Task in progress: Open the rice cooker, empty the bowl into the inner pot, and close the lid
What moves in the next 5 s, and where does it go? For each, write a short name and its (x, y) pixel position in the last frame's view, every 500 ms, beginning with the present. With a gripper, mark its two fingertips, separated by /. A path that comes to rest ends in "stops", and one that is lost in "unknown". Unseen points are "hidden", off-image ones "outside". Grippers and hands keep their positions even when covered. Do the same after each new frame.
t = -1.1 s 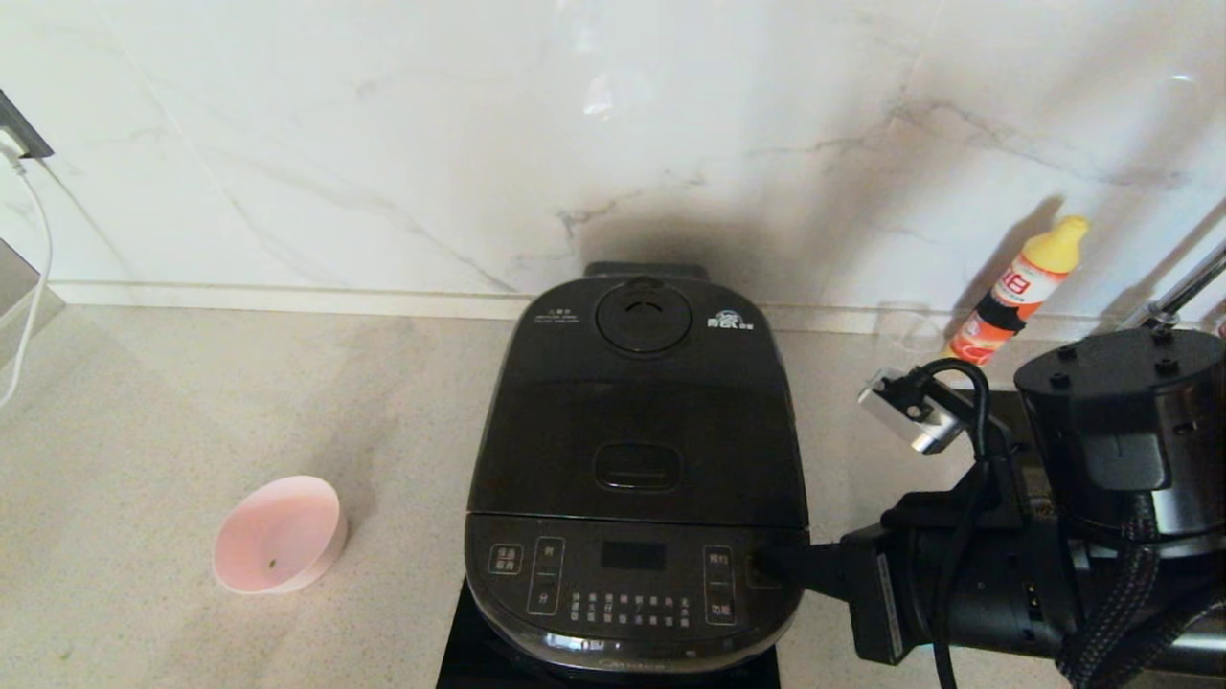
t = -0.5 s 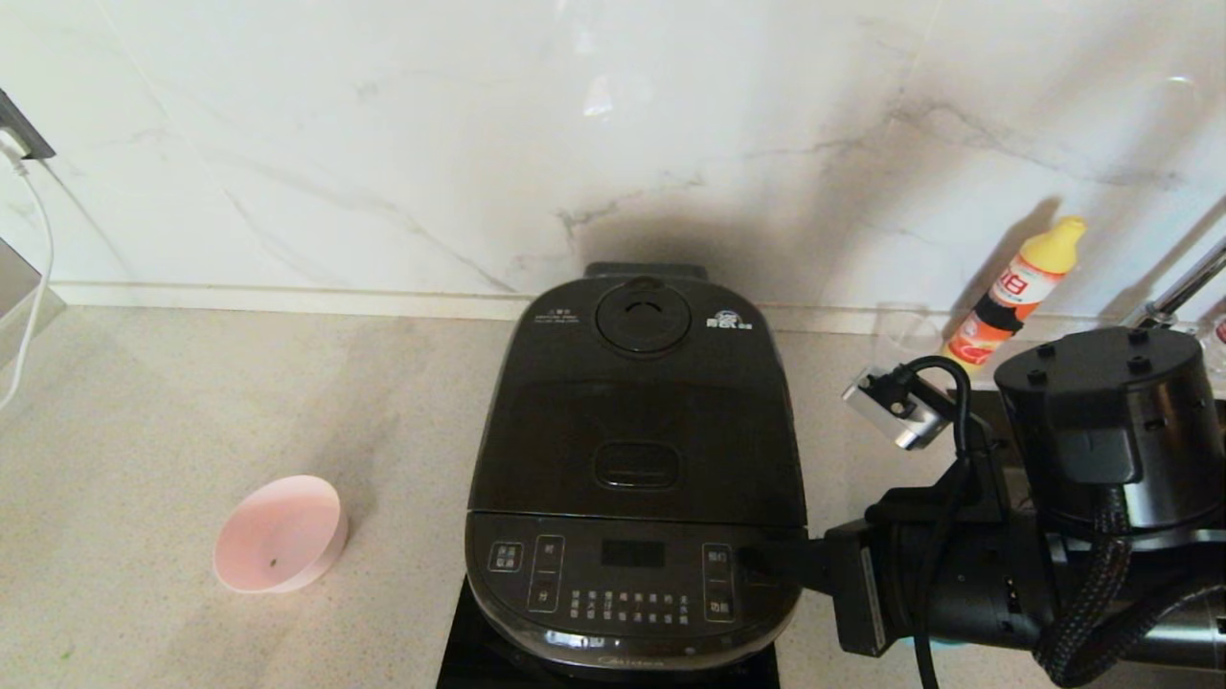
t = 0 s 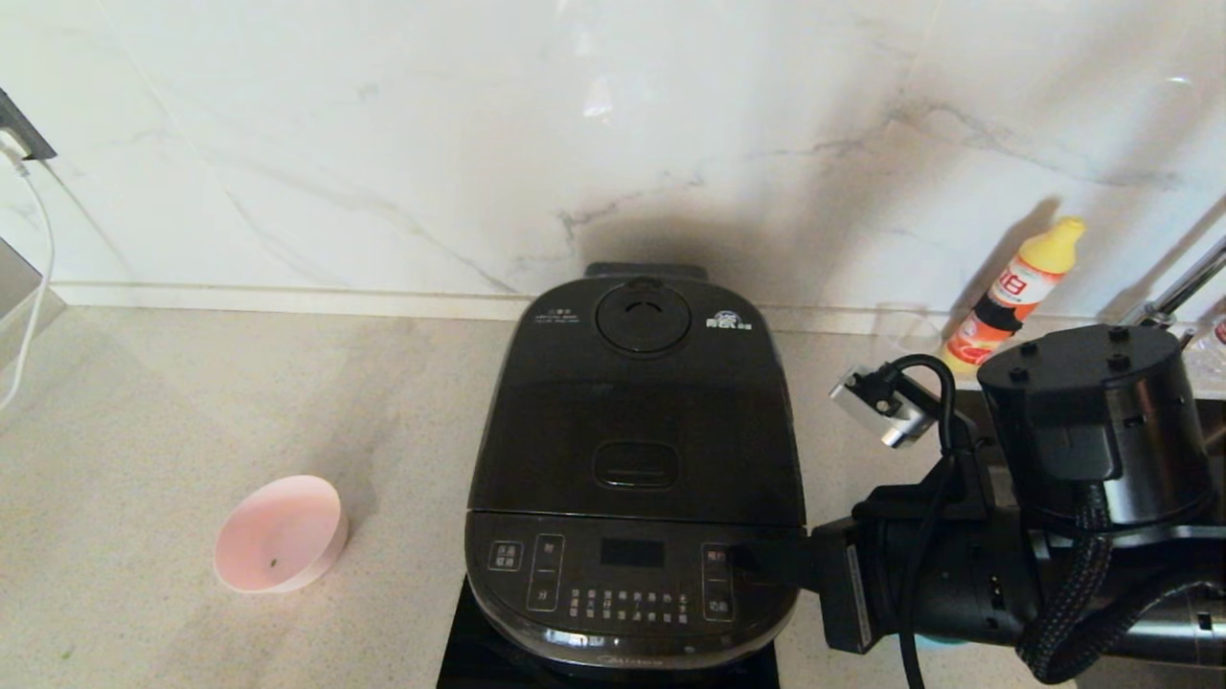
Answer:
right gripper: (728, 553)/(728, 559) (726, 553)/(726, 559) (730, 555)/(730, 561) (735, 557)/(735, 563) (745, 565)/(745, 570) (765, 557)/(765, 563) (853, 416)/(853, 423) (1016, 300)/(1015, 308) outside outside outside

